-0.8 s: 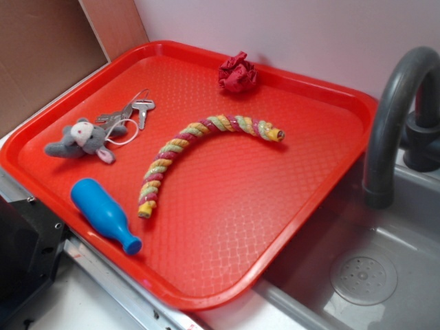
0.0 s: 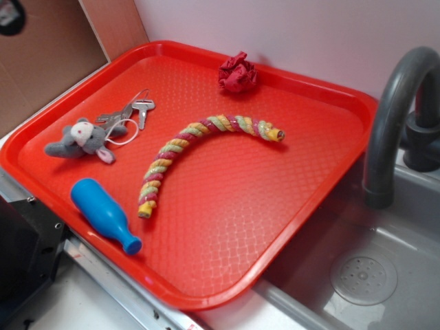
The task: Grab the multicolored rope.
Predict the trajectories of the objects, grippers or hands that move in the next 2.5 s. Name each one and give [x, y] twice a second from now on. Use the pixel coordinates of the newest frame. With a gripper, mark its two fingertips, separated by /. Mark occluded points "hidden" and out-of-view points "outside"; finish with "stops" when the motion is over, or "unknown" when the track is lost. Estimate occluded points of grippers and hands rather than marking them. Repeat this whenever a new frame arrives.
multicolored rope: [191, 135] [191, 135] [191, 135] [191, 135] [187, 133] [157, 76]
robot's right gripper: outside/[27, 35] [107, 69]/[145, 83] [164, 121]/[196, 138] [187, 143]/[215, 163] [195, 145]/[210, 157] [160, 91]/[176, 99]

